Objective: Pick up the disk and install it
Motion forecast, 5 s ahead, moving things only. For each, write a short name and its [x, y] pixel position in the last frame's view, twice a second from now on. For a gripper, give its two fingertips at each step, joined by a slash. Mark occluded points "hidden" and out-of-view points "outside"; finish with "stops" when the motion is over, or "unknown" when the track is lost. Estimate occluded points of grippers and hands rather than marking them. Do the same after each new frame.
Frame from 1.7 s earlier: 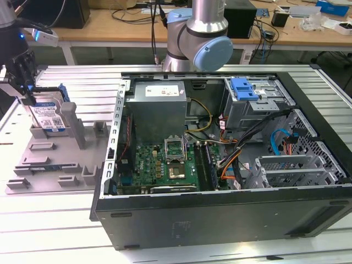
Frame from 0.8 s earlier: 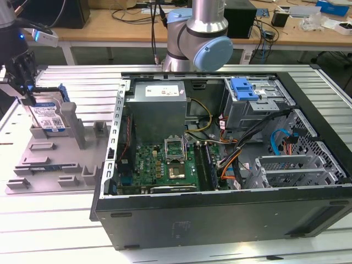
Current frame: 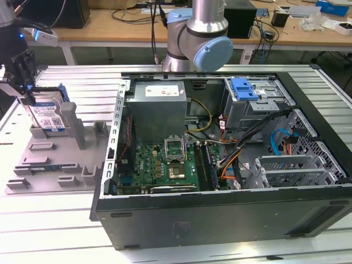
hard disk in blue caddy: [48, 112] [47, 110] [46, 108] [45, 106] [43, 102] [40, 96] [38, 91] [35, 86] [32, 74] [29, 64] [26, 54]
gripper: [35, 98]/[31, 105] [34, 97]/[30, 104] [33, 95]/[29, 102] [32, 92]/[27, 99] [30, 89]/[25, 96] [28, 85]/[23, 92] [25, 79]/[20, 85] [20, 70]/[15, 76] [14, 58]/[8, 64] [10, 48]/[3, 54] [5, 36]/outside

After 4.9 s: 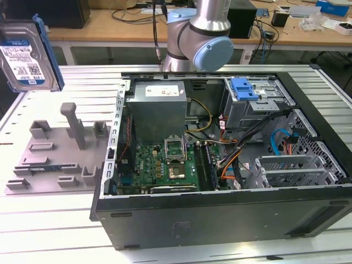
hard disk in blue caddy: [26, 56] [24, 46] [21, 37] [21, 37] [24, 36] [32, 37] [44, 38] [53, 39] [62, 41] [73, 45] [81, 47]
gripper: [6, 38]/outside [3, 29]/outside outside outside outside [10, 18]/[3, 23] [22, 18]/[16, 23] [34, 19]/[28, 25] [43, 20]/[37, 26] [52, 23]/[47, 28] [63, 26]/[58, 32]

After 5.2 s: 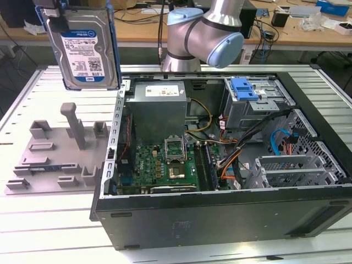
hard disk in blue caddy: [84, 48] [91, 51] [101, 55] [112, 59] [127, 63] [146, 67] [165, 71] [183, 75] [202, 78] [222, 82] [241, 87]
gripper: [66, 27]/[61, 33] [74, 30]/[70, 36] [83, 33]/[79, 39] [94, 36]/[90, 43] [109, 40]/[107, 47] [124, 42]/[123, 50] [144, 46]/[144, 54] [160, 49]/[161, 57] [179, 52]/[181, 61] [202, 57]/[205, 66] [223, 61]/[227, 70]

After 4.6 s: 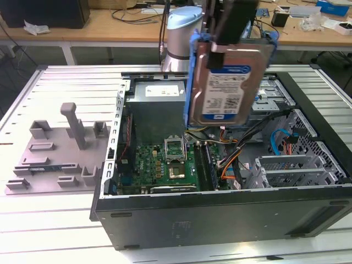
hard disk in blue caddy: [226, 83] [245, 87] [256, 90] [263, 92] [263, 92] [263, 92] [263, 92] [264, 93] [265, 96] [266, 98] [267, 101]
gripper: [206, 57]/[209, 67] [226, 61]/[231, 71] [244, 65]/[251, 75] [247, 66]/[253, 76] [247, 66]/[253, 76] [247, 66]/[253, 76] [247, 66]/[253, 76] [247, 66]/[254, 76] [248, 68]/[255, 78] [250, 71]/[257, 82] [251, 74]/[258, 86]

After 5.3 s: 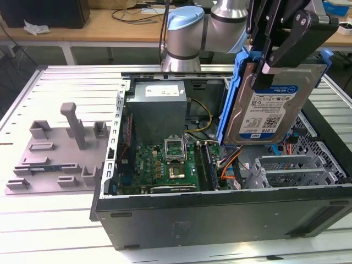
hard disk in blue caddy: [267, 102] [271, 102] [275, 104] [282, 106] [291, 107] [301, 108] [309, 110] [313, 110] [317, 111] [322, 111] [322, 111]
gripper: [251, 75]/[258, 87] [254, 76]/[261, 88] [259, 77]/[266, 89] [266, 80]/[274, 91] [272, 82]/[281, 94] [280, 83]/[289, 95] [293, 83]/[303, 96] [302, 84]/[312, 96] [307, 85]/[317, 97] stops

